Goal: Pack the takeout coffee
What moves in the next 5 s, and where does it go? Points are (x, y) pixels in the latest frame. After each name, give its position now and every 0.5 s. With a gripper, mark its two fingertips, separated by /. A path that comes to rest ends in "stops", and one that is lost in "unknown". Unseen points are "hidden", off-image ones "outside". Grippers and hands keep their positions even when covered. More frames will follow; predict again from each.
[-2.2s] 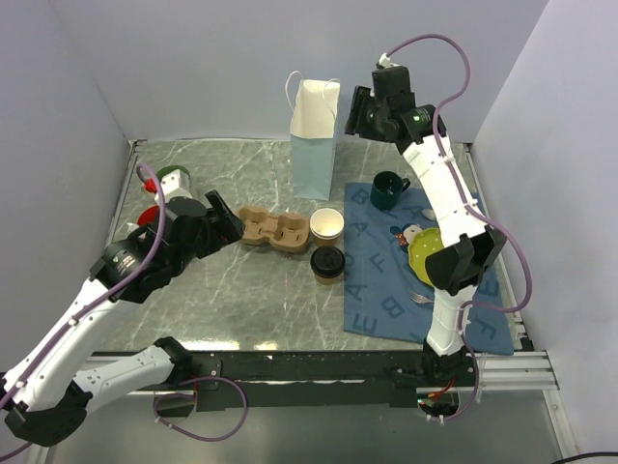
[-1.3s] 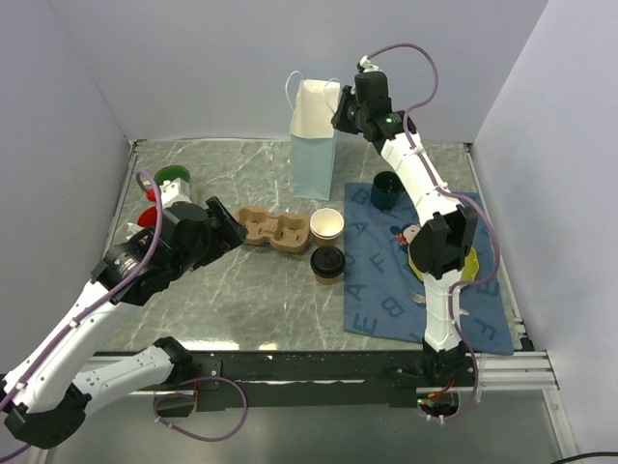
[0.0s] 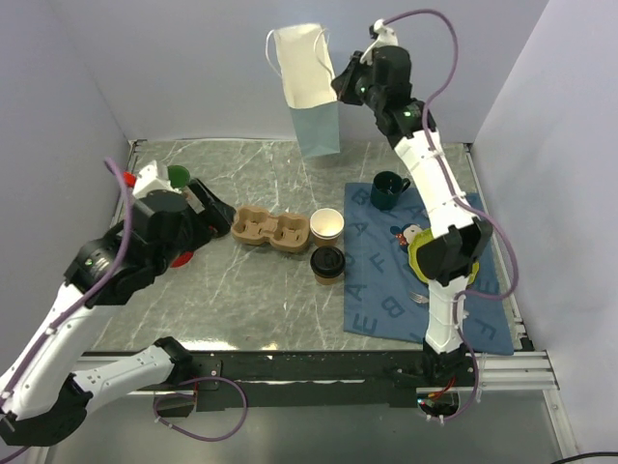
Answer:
light blue paper bag: (309, 91) (269, 172) (251, 273) (276, 286) (279, 297) (290, 299) (300, 296) (290, 317) (289, 325) (291, 330) (291, 333)
robot's left gripper: (200, 229)/(232, 209) (163, 209)/(194, 185) (133, 220)/(163, 195) (168, 233)/(202, 211) (194, 206)/(227, 184) (233, 203)/(259, 191) (242, 207)/(267, 199) (250, 220)/(272, 214) (261, 224)/(282, 220) (259, 215)/(281, 211) (265, 220)/(284, 216)
robot's right gripper: (333, 82)/(333, 82) (315, 137)/(315, 137) (284, 236)/(284, 236) (305, 263)/(305, 263) (317, 280)/(317, 280) (333, 289)/(333, 289) (338, 289)/(338, 289) (320, 305)/(320, 305) (329, 301)/(329, 301) (313, 301)/(313, 301) (321, 313)/(321, 313)

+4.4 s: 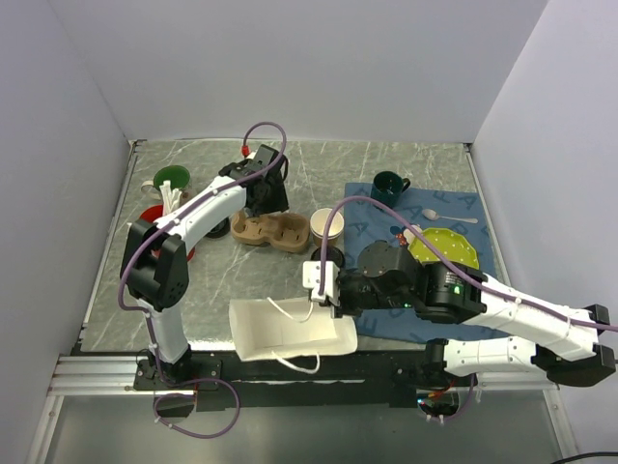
light blue paper bag: (291, 330) (291, 332) (291, 335) (292, 336) (292, 336) (292, 335) (292, 334) (290, 321) (288, 307) (285, 291) (276, 286)
brown cardboard cup carrier: (271, 228) (271, 228) (271, 228) (271, 228) (271, 228) (271, 228) (271, 225) (272, 206) (271, 188) (257, 180) (247, 179)
robot's left gripper: (259, 215)/(281, 210) (264, 218)/(284, 214) (260, 229)/(281, 228) (263, 225)/(281, 225) (263, 225)/(280, 225) (263, 227)/(279, 227) (265, 223)/(277, 223) (265, 213)/(278, 213) (261, 189)/(275, 188) (245, 180)/(260, 177) (236, 179)/(251, 174)
robot's right gripper: (313, 298)/(313, 298) (320, 312)/(320, 312) (321, 315)/(321, 315) (322, 320)/(322, 320) (321, 319)/(321, 319) (321, 318)/(321, 318) (320, 318)/(320, 318) (319, 318)/(319, 318) (308, 291)/(308, 291) (312, 259)/(312, 259) (308, 247)/(317, 234)

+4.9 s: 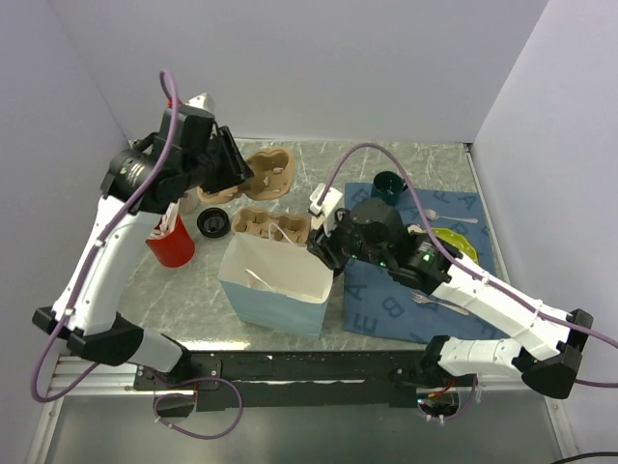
brown cardboard cup carrier: (247, 177) (245, 191) (243, 205) (253, 215) (262, 229) (262, 240) (259, 246) (259, 249) (260, 256) (263, 261) (265, 264)
robot's left gripper: (236, 179)/(251, 174) (225, 201)/(238, 194) (232, 207)/(245, 201) (243, 221)/(255, 214) (252, 234)/(261, 227) (255, 246)/(265, 239) (251, 251)/(262, 245) (250, 253)/(262, 248) (248, 256)/(261, 252) (255, 261)/(269, 259) (257, 262)/(271, 260)
robot's right gripper: (308, 248)/(317, 235) (298, 256)/(306, 238) (295, 254)/(301, 238) (296, 236)/(297, 234) (295, 235)/(296, 234) (295, 235)/(295, 234) (295, 231)/(296, 230) (296, 230)/(296, 230) (296, 231)/(296, 230) (297, 232)/(299, 229) (307, 237)/(316, 228)

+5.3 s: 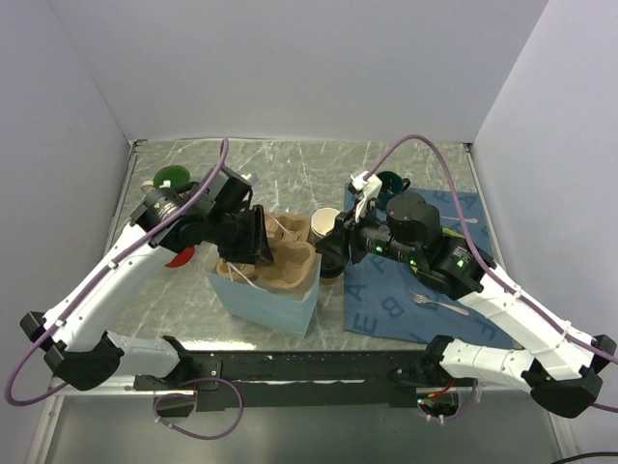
light blue paper bag: (265, 285) (263, 284) (263, 284) (264, 283) (266, 285) (270, 294) (274, 293) (273, 288) (273, 288) (272, 288) (273, 282)
brown cardboard cup carrier: (266, 265) (266, 270) (267, 271) (268, 273) (270, 281) (275, 293) (279, 295) (280, 292) stops
robot's left gripper: (257, 261)/(271, 259) (256, 265)/(271, 265) (255, 268)/(270, 269) (258, 269)/(273, 270) (257, 270)/(285, 271) (252, 271)/(286, 271) (246, 264)/(280, 265) (249, 281)/(279, 285) (247, 280)/(277, 286) stops
robot's right gripper: (316, 242)/(326, 234) (321, 248)/(332, 241) (324, 249)/(335, 242) (326, 251)/(337, 244) (327, 253)/(339, 244) (326, 255)/(339, 247) (321, 252)/(336, 249) (305, 256)/(318, 253) (280, 268)/(296, 255) (284, 270)/(297, 254) (284, 260)/(291, 250)

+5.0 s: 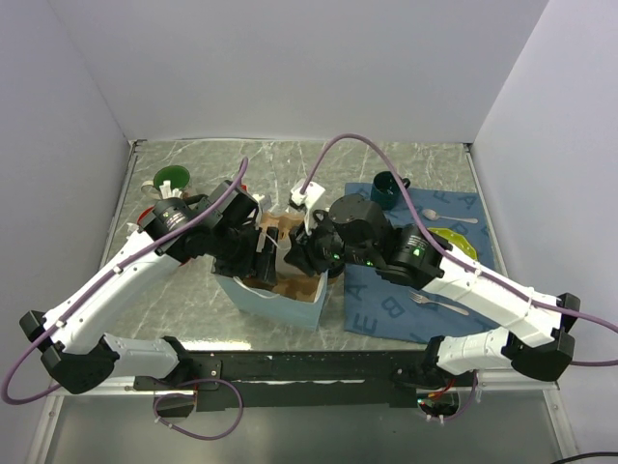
light blue paper bag: (272, 281) (271, 278) (272, 277) (269, 275) (259, 273) (254, 273) (254, 266) (258, 256) stops
brown cardboard cup carrier: (278, 288) (276, 288) (276, 288) (273, 287) (266, 285) (263, 283) (262, 278) (262, 272) hidden (270, 274) (269, 273)
robot's left gripper: (244, 277)/(275, 282) (242, 283)/(272, 288) (231, 241)/(263, 243) (204, 240)/(230, 237) (211, 244)/(214, 243) (200, 252)/(220, 248) (210, 240)/(210, 240) (209, 233)/(215, 231) (195, 249)/(222, 243) (204, 241)/(223, 237) (207, 234)/(216, 232)
robot's right gripper: (285, 256)/(292, 248) (291, 227)/(293, 225) (289, 229)/(291, 227) (290, 233)/(293, 230) (299, 235)/(314, 229) (296, 252)/(314, 247) (301, 243)/(301, 243) (300, 239)/(303, 238) (301, 239)/(314, 236) (314, 229)/(327, 224) (326, 235)/(335, 232)

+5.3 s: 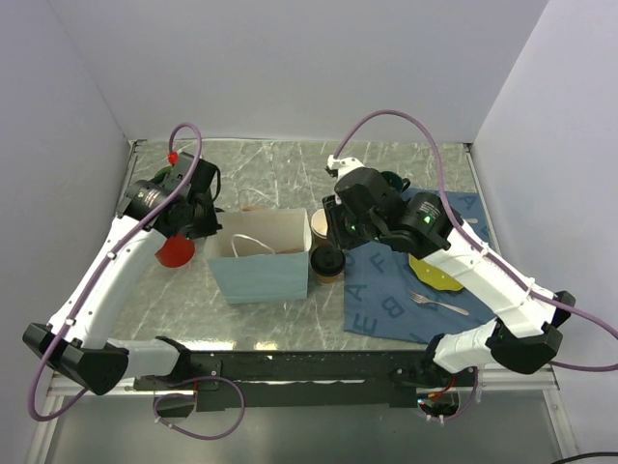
light blue paper bag: (259, 255) (262, 261) (259, 264) (259, 264) (259, 264) (259, 264) (259, 264) (259, 264) (260, 263) (266, 263) (277, 265)
brown cardboard cup carrier: (267, 273) (269, 276) (266, 276) (266, 276) (266, 276) (266, 276) (266, 276) (266, 276) (266, 276) (271, 276) (280, 277)
brown coffee cup with black lid: (327, 265) (327, 265) (327, 265) (327, 265) (328, 264) (329, 264) (329, 264) (332, 262) (342, 245) (342, 211) (317, 229)
robot's left gripper: (211, 232)/(211, 231) (210, 241)/(210, 241) (187, 248)/(215, 241) (181, 238)/(209, 229) (179, 238)/(209, 229) (176, 237)/(207, 228) (176, 237)/(206, 228) (178, 242)/(206, 234) (192, 239)/(210, 234) (216, 236)/(216, 236) (228, 236)/(228, 236)
robot's right gripper: (329, 236)/(339, 233) (330, 240)/(352, 234) (319, 252)/(346, 245) (317, 258)/(343, 250) (315, 259)/(342, 251) (317, 258)/(344, 251) (317, 258)/(343, 251) (319, 260)/(344, 253) (333, 242)/(359, 234) (349, 206)/(376, 192) (320, 242)/(334, 212)

